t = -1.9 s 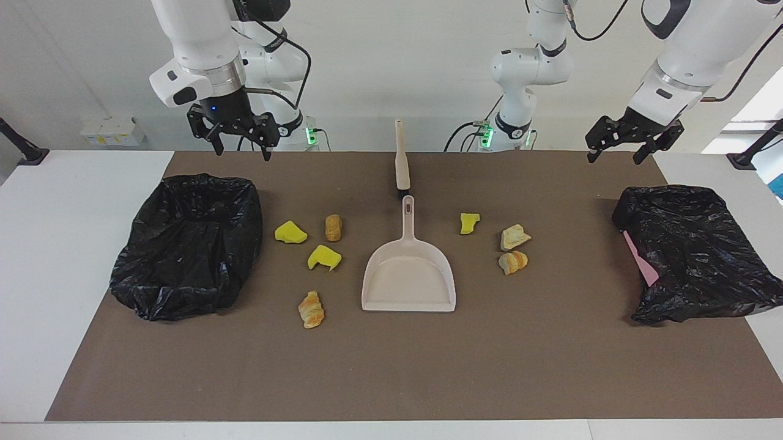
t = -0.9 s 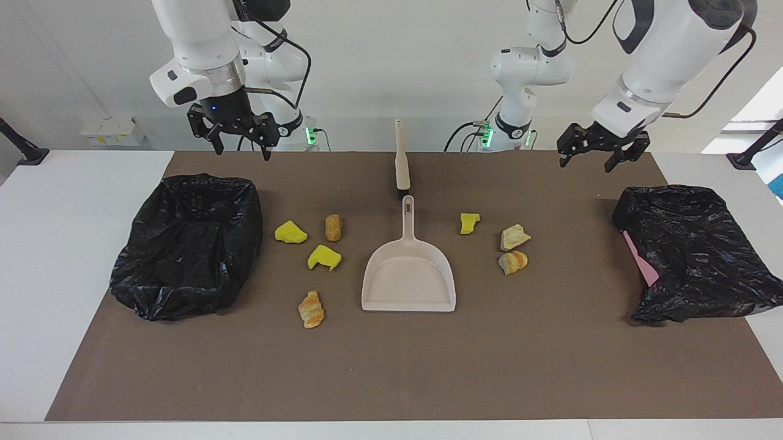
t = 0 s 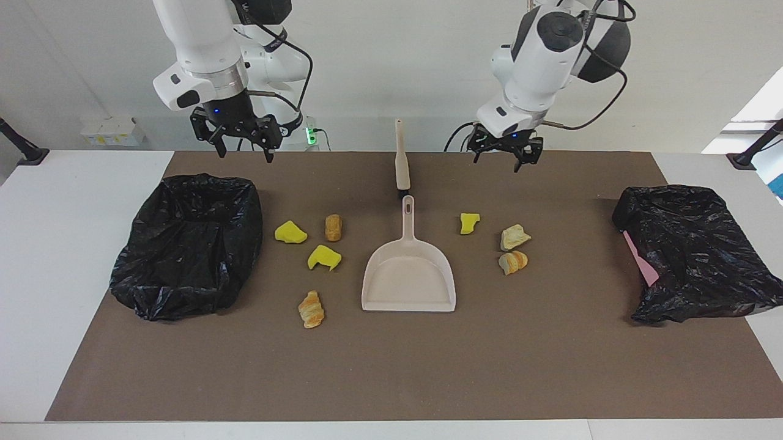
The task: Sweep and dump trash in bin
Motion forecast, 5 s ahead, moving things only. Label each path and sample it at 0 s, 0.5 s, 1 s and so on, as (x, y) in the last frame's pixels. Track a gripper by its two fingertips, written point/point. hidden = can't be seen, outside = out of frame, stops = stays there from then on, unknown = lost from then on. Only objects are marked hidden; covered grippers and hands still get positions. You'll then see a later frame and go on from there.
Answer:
beige dustpan: (409, 268) (409, 268) (409, 268) (409, 268) (409, 268) (412, 268) (411, 269) (402, 265) (413, 246) (410, 242) (407, 242)
beige hand brush: (401, 163) (401, 163) hidden hidden hidden hidden hidden (460, 193) (526, 213) (540, 228) (521, 231)
robot's left gripper: (440, 152)/(475, 160) (403, 155)/(433, 162) (387, 147)/(414, 155) (385, 144)/(411, 150) (392, 150)/(403, 152) (411, 169)/(418, 170) (436, 174)/(445, 174) (472, 171)/(481, 173) (522, 192)/(531, 193) (531, 210)/(540, 211) (513, 212)/(522, 213)
robot's right gripper: (252, 164)/(295, 167) (343, 185)/(381, 185) (381, 211)/(415, 210) (393, 225)/(425, 222) (395, 226)/(419, 224) (400, 226)/(411, 225) (388, 225)/(399, 223) (366, 218)/(376, 213) (364, 221)/(370, 213) (361, 228)/(365, 219) (361, 232)/(363, 223)

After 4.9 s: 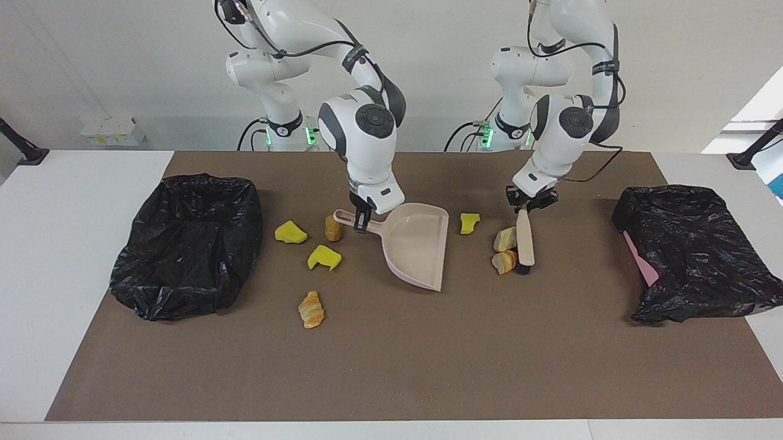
beige dustpan: (407, 242) (404, 240) (403, 238) (402, 237) (401, 237) (401, 237) (400, 234) (399, 233) (383, 236) (354, 232) (282, 216)
beige hand brush: (524, 232) (504, 225) (479, 216) (440, 218) (441, 214) (451, 208) (448, 201) (427, 200) (436, 201) (438, 196) (423, 185)
small yellow sponge piece: (469, 222) (469, 222) (453, 220) (438, 216) (434, 215) (431, 213) (422, 210) (397, 213) (377, 218) (350, 213) (282, 193)
pale bread chunk: (507, 238) (489, 236) (466, 232) (426, 236) (407, 237) (397, 237) (396, 237) (395, 237) (381, 238) (352, 234) (277, 215)
small striped croissant: (504, 262) (491, 259) (472, 255) (437, 261) (426, 262) (424, 261) (425, 257) (424, 257) (409, 260) (383, 258) (302, 246)
robot's left gripper: (516, 212)/(524, 213) (491, 208)/(499, 207) (465, 201)/(472, 199) (428, 206)/(436, 205) (405, 199)/(413, 200) (442, 190)/(450, 190) (435, 184)/(443, 183) (407, 181)/(415, 181) (429, 187)/(437, 187) (421, 176)/(429, 175) (409, 170)/(418, 169)
robot's right gripper: (361, 232)/(363, 223) (359, 236)/(360, 226) (359, 235)/(359, 225) (356, 234)/(357, 225) (356, 234)/(357, 225) (356, 234)/(356, 225) (356, 237)/(355, 228) (355, 238)/(354, 228) (344, 239)/(343, 230) (293, 229)/(294, 219) (223, 204)/(228, 194)

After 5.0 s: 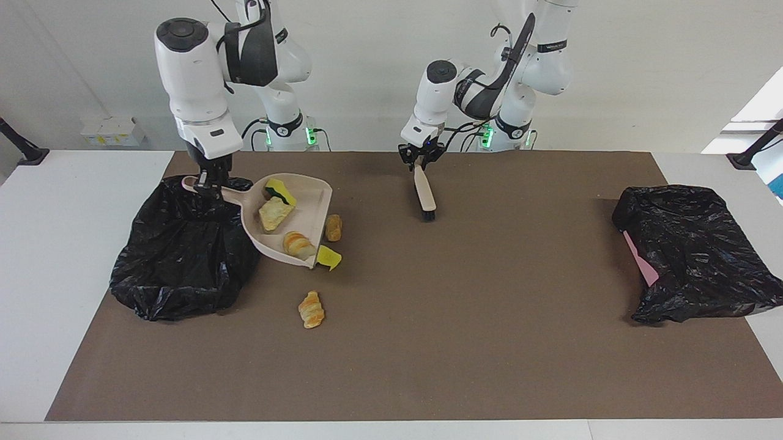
beige dustpan: (279, 215) (215, 207) (204, 200) (190, 192) (183, 193) (179, 196) (181, 197) (216, 202) (269, 238) (352, 264) (422, 274)
small yellow sponge piece: (279, 192) (221, 182) (211, 175) (206, 172) (201, 182) (225, 229) (225, 229) hidden (225, 229) stops
pale bread chunk: (274, 214) (210, 202) (198, 192) (187, 186) (184, 197) (212, 247) (212, 247) hidden (212, 247) stops
small striped croissant: (298, 246) (222, 238) (202, 229) (178, 224) (169, 228) (169, 249) (165, 268) stops
robot's left gripper: (408, 170)/(419, 169) (416, 185)/(445, 183) (452, 216)/(484, 215) (515, 213)/(550, 215) (576, 202)/(615, 203) (582, 184)/(623, 187) stops
robot's right gripper: (221, 203)/(226, 193) (157, 183)/(166, 173) (145, 151)/(156, 144) (152, 141)/(164, 135) (141, 149)/(154, 143) (137, 144)/(150, 138) (139, 139)/(154, 133) (167, 144)/(181, 136) (232, 180)/(247, 176) (338, 208)/(351, 207) (410, 223)/(422, 222)

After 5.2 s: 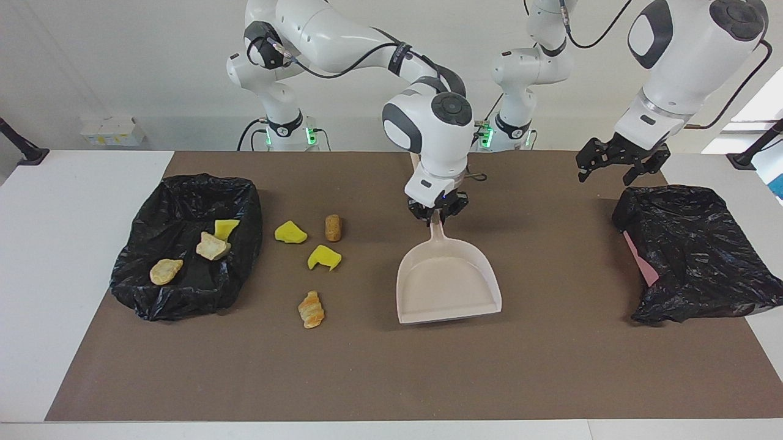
beige dustpan: (447, 273) (454, 277) (446, 279) (442, 280) (440, 280) (440, 280) (440, 280) (440, 280) (438, 280) (469, 282) (509, 278)
robot's left gripper: (584, 179)/(625, 182) (582, 179)/(624, 182) (584, 180)/(626, 183) (582, 202)/(624, 205) (554, 236)/(595, 242) (485, 256)/(522, 264) (443, 249)/(478, 255) (420, 237)/(451, 240) (431, 237)/(442, 238) (478, 232)/(490, 233) (537, 225)/(549, 227)
robot's right gripper: (427, 225)/(439, 223) (438, 231)/(450, 230) (431, 235)/(442, 234) (428, 236)/(440, 236) (423, 231)/(447, 230) (417, 188)/(445, 189) (413, 157)/(439, 156) (400, 153)/(423, 152) (402, 154)/(425, 152) (410, 155)/(418, 154) (410, 151)/(418, 151)

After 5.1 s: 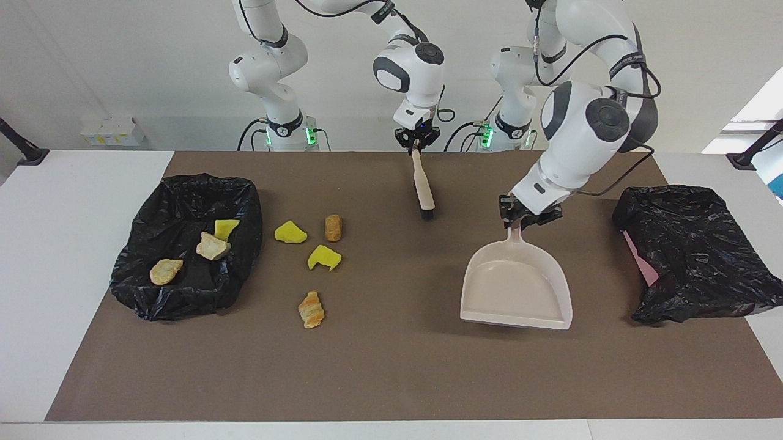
beige dustpan: (516, 277) (536, 274) (501, 256) (465, 240) (432, 233) (424, 231) (425, 231) (428, 231) (429, 231) (431, 234) (437, 237)
beige hand brush: (421, 180) (364, 187) (328, 195) (295, 202) (283, 209) (295, 224) (319, 223) (388, 208) (404, 202) (378, 220) (306, 279)
rounded yellow sponge piece: (290, 232) (290, 232) (290, 232) (290, 232) (290, 234) (298, 244) (326, 242) (406, 224) (429, 230) (432, 233) (438, 236)
notched yellow sponge piece: (324, 257) (324, 257) (324, 257) (324, 257) (324, 257) (325, 257) (335, 257) (366, 253) stops
brown bread roll: (333, 227) (333, 227) (333, 227) (333, 227) (333, 227) (333, 227) (344, 225) (399, 210) (418, 206) (420, 208) (425, 211)
robot's left gripper: (543, 224)/(555, 228) (559, 223)/(570, 231) (539, 220)/(545, 230) (488, 217)/(492, 227) (468, 210)/(472, 220) (460, 205)/(464, 214) (461, 208)/(466, 216) (464, 210)/(468, 219) (465, 212)/(469, 220) (472, 215)/(476, 224) (473, 213)/(478, 222)
robot's right gripper: (407, 151)/(415, 151) (364, 156)/(372, 158) (321, 164)/(329, 167) (297, 170)/(305, 174) (291, 177)/(299, 180) (307, 191)/(315, 194) (346, 182)/(355, 182) (378, 175)/(386, 174) (389, 167)/(398, 165) (348, 196)/(357, 195) (284, 244)/(294, 243)

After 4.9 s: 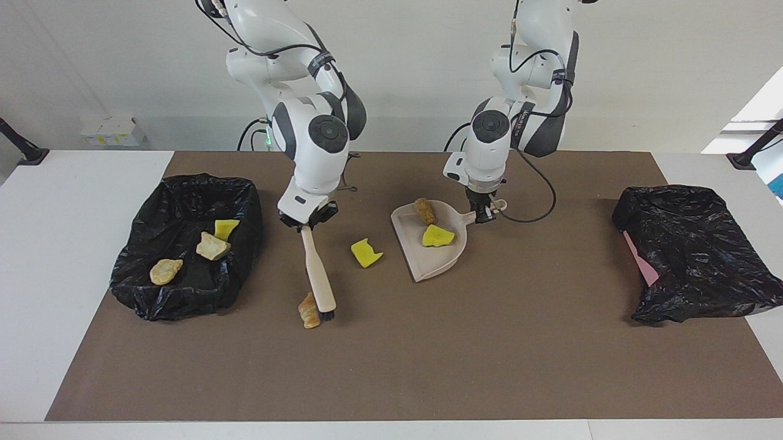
beige dustpan: (437, 237) (437, 237) (437, 237) (437, 237) (437, 237) (437, 237) (437, 237) (439, 239) (455, 248) (471, 254) (502, 255)
beige hand brush: (317, 270) (287, 295) (298, 289) (360, 244) (390, 223) (396, 203) (394, 187) (397, 169) (407, 168) stops
rounded yellow sponge piece: (438, 236) (438, 236) (438, 236) (438, 236) (439, 236) (443, 235) (443, 235) (446, 236) (462, 244) (478, 252) (510, 252)
notched yellow sponge piece: (366, 253) (366, 253) (368, 251) (390, 237) (409, 222) (416, 219) (415, 219) (417, 220) (431, 227) (447, 233) (476, 231)
brown bread roll: (425, 211) (425, 211) (425, 211) (425, 211) (425, 212) (431, 214) (429, 214) (431, 215) (445, 224) (460, 229) (489, 226)
golden croissant piece: (311, 309) (311, 309) (319, 304) (379, 259) (406, 247) (422, 245) (421, 246) (423, 247) (439, 257) (455, 263) (485, 264)
robot's left gripper: (473, 213)/(478, 222) (473, 213)/(477, 222) (473, 214)/(477, 222) (473, 214)/(477, 223) (473, 214)/(478, 223) (473, 214)/(478, 223) (473, 214)/(478, 223) (473, 214)/(478, 223) (494, 225)/(499, 234) (510, 232)/(516, 241) (551, 228)/(558, 238)
robot's right gripper: (292, 236)/(302, 235) (260, 257)/(270, 255) (299, 236)/(308, 233) (345, 207)/(354, 205) (381, 185)/(390, 183) (378, 161)/(387, 160) (378, 153)/(387, 152) (392, 137)/(400, 137) (400, 141)/(408, 141) (402, 143)/(410, 143) (400, 143)/(415, 143)

